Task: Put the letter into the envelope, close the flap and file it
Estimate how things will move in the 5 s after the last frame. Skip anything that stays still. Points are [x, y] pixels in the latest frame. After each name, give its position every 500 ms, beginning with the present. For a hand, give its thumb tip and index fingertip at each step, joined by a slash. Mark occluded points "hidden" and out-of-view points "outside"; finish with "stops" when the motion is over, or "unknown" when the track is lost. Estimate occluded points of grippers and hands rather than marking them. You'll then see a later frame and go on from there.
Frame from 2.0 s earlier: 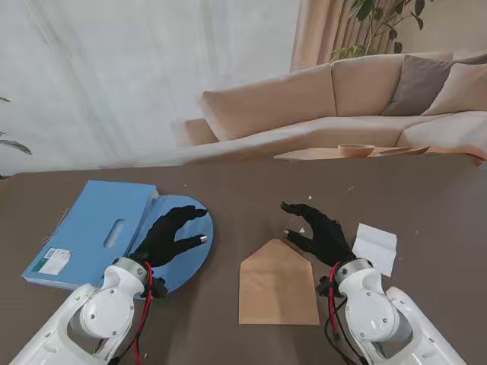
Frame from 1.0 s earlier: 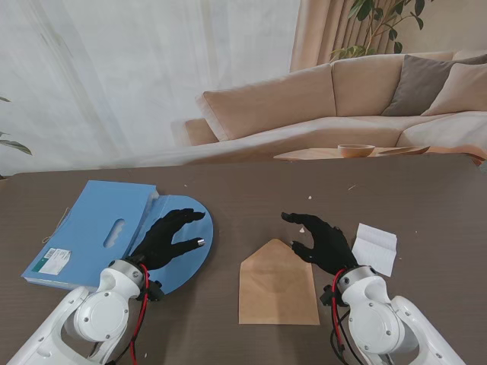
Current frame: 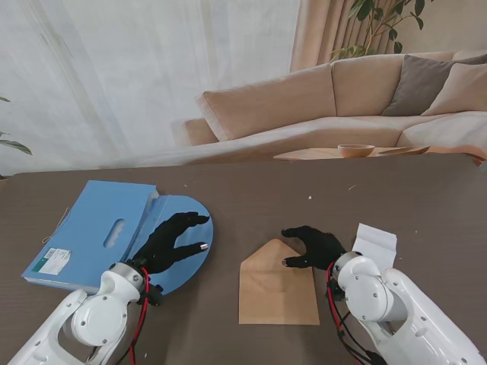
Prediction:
brown paper envelope: [278, 287] [278, 287] [278, 282] [273, 264] [252, 246] [242, 246] [233, 250] [223, 253] [218, 255] stops
left robot hand: [206, 246]/[208, 218] [206, 247]/[208, 219] [208, 247]/[210, 219] [213, 249]/[215, 222] [225, 255]/[227, 223] [225, 234]/[221, 217] [220, 234]/[218, 218] [215, 233]/[214, 220] stops
right robot hand: [283, 262]/[282, 232] [285, 256]/[282, 240] [287, 245]/[282, 237] [279, 228]/[276, 219] [263, 215]/[259, 206] [248, 212]/[243, 205] [277, 222]/[272, 207] [307, 231]/[301, 210] [342, 246]/[336, 220] [369, 262]/[364, 232] [376, 264]/[375, 234]

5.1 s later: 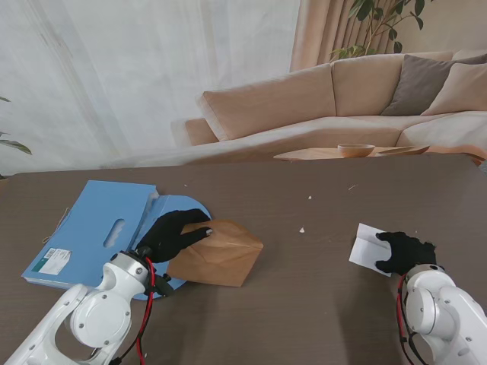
folded white letter: [374, 249] [375, 253] [375, 252] [375, 250] [373, 249] [371, 252] [371, 251] [372, 251] [370, 247] [367, 242] [339, 230]
right robot hand: [377, 264]/[377, 235] [380, 262]/[381, 245] [376, 262]/[379, 240] [372, 262]/[377, 235] [372, 260]/[376, 234] [377, 255]/[375, 240] [377, 254]/[375, 239] [377, 254]/[374, 239] [377, 248]/[373, 235] [377, 241]/[372, 231] [351, 229]/[347, 219]

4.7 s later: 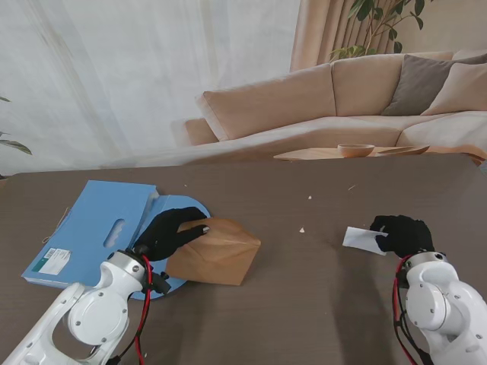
brown paper envelope: [212, 252] [219, 243] [227, 235] [230, 232] [228, 232] [226, 232] [226, 231] [224, 228] [221, 227] stops
folded white letter: [365, 240] [318, 222] [266, 222] [238, 226] [237, 224] [238, 224] [237, 224] [236, 224] [235, 226] [231, 228] [232, 230]
left robot hand: [208, 229]/[207, 217] [212, 219]/[209, 207] [219, 211]/[216, 198] [222, 207]/[218, 195] [222, 207]/[218, 195] [221, 208]/[217, 195] [221, 208]/[216, 195] [220, 206]/[215, 193] stops
right robot hand: [377, 238]/[371, 229] [331, 222]/[328, 211] [279, 221]/[277, 210] [253, 225]/[251, 212] [250, 220]/[245, 212] [249, 220]/[243, 213] [248, 218]/[242, 212] [247, 217]/[240, 213] [246, 219]/[240, 214] [240, 223]/[236, 217] [238, 228]/[234, 221]

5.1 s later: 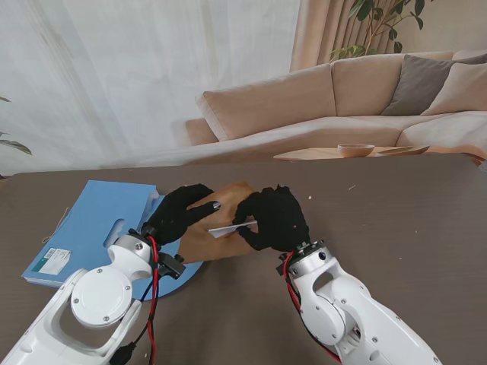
right robot hand: [238, 229]/[234, 222] [235, 231]/[230, 222] [234, 227]/[228, 222] [237, 223]/[231, 217] [233, 226]/[226, 219] [231, 227]/[224, 221] [231, 227]/[224, 222] [231, 224]/[224, 219] [229, 222]/[224, 216] [239, 223]/[230, 212] [249, 220]/[239, 209]

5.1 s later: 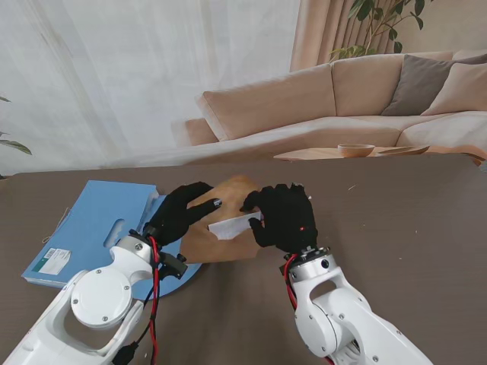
brown paper envelope: [223, 223] [218, 224] [215, 223] [218, 222] [221, 222] [221, 221] [222, 221] [225, 220] [236, 230] [240, 236] [238, 240]
folded white letter: [235, 227] [229, 230] [229, 231] [229, 232] [228, 233] [226, 232] [227, 233] [229, 229] [238, 229] [240, 232] hidden
left robot hand: [220, 202]/[214, 187] [219, 202]/[213, 187] [222, 201]/[216, 188] [220, 199]/[214, 186] [218, 197]/[212, 184] [214, 197]/[208, 184] [213, 197]/[207, 184] [212, 198]/[210, 185] [210, 208]/[219, 202] [212, 204]/[218, 187] [216, 221]/[221, 205]
right robot hand: [250, 220]/[241, 209] [245, 221]/[240, 216] [231, 226]/[226, 220] [240, 227]/[235, 207] [250, 227]/[244, 195] [255, 240]/[267, 192] [250, 238]/[269, 206] [252, 226]/[265, 202] [259, 221]/[266, 205] [260, 224]/[264, 209] [262, 227]/[259, 211]

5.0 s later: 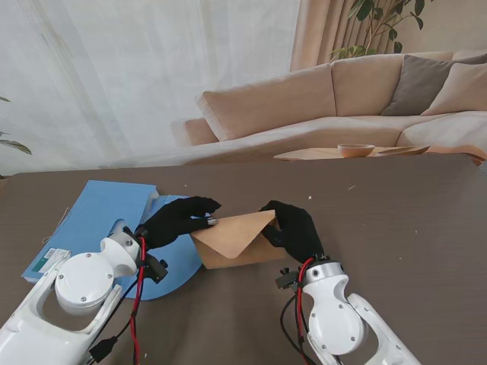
brown paper envelope: [238, 240] [237, 239] [235, 236] [231, 232] [240, 242] [243, 245] [232, 243] [228, 239] [227, 234] stops
left robot hand: [216, 221]/[221, 205] [214, 232]/[213, 219] [211, 228]/[211, 215] [210, 223]/[210, 211] [221, 231]/[221, 219] [224, 233]/[225, 221] [213, 224]/[214, 213] [210, 220]/[210, 209] [207, 217]/[207, 205] stops
right robot hand: [262, 227]/[259, 211] [263, 227]/[260, 208] [261, 231]/[261, 202] [260, 238]/[265, 191] [243, 231]/[241, 202] [241, 233]/[236, 221] [254, 232]/[251, 224] [254, 231]/[251, 216] [250, 230]/[248, 205] [250, 227]/[254, 207] [252, 222]/[256, 207]

